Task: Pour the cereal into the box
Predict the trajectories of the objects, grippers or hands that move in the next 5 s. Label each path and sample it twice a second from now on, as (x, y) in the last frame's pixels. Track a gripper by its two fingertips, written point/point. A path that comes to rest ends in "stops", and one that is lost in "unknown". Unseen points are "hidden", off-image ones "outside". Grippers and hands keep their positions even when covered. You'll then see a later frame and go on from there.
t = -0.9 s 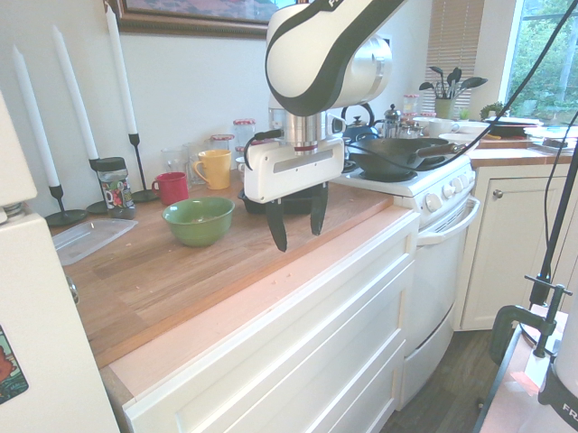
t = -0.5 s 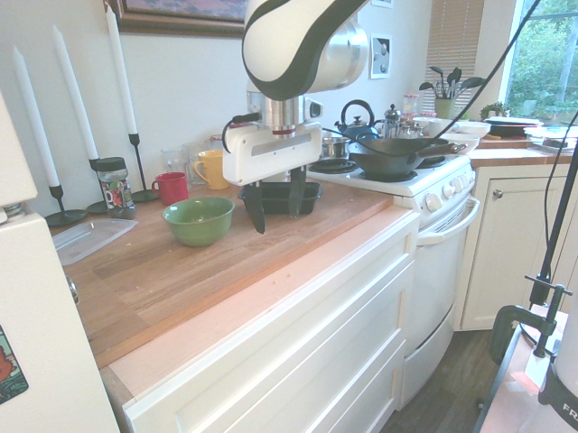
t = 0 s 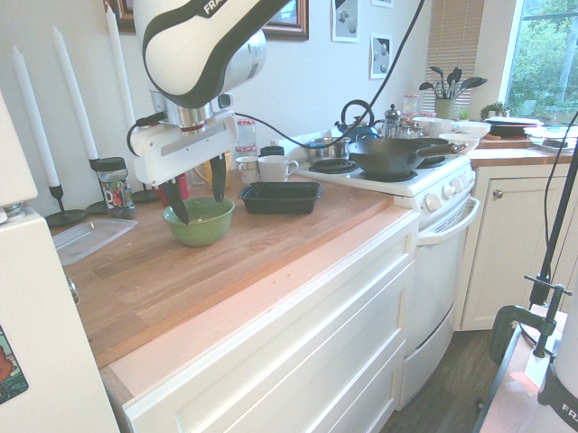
green bowl: (199, 221) (199, 221) (199, 221) (199, 221) (201, 220) (209, 217) (207, 209) (220, 172) (238, 158) (250, 156) (254, 156)
gripper: (217, 199)/(185, 218) (187, 204)/(157, 222) (194, 221)/(165, 238) (196, 223)/(167, 239) (190, 226)/(171, 236) (188, 226)/(183, 228) (184, 210)/(181, 211) (193, 168)/(190, 169) (220, 147)/(217, 147) (232, 149)/(230, 148) (245, 141)/(243, 139)

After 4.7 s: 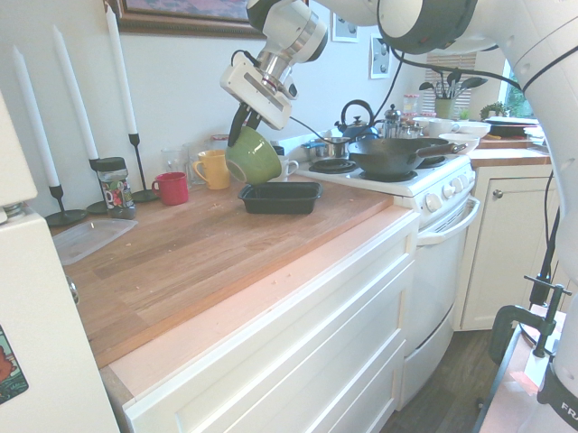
green bowl: (253, 156) (255, 157) (258, 157) (263, 158) (268, 159) (262, 156) (238, 158) (220, 179) (199, 198) (190, 220) (190, 220)
gripper: (236, 145)/(234, 144) (245, 141)/(244, 139) (246, 139)/(245, 136) (253, 134)/(252, 132) (261, 138)/(260, 136) (256, 134)/(255, 132) (218, 153)/(216, 152) (197, 182)/(195, 184) (179, 216)/(177, 218) (175, 232)/(174, 234) (176, 232)/(174, 235)

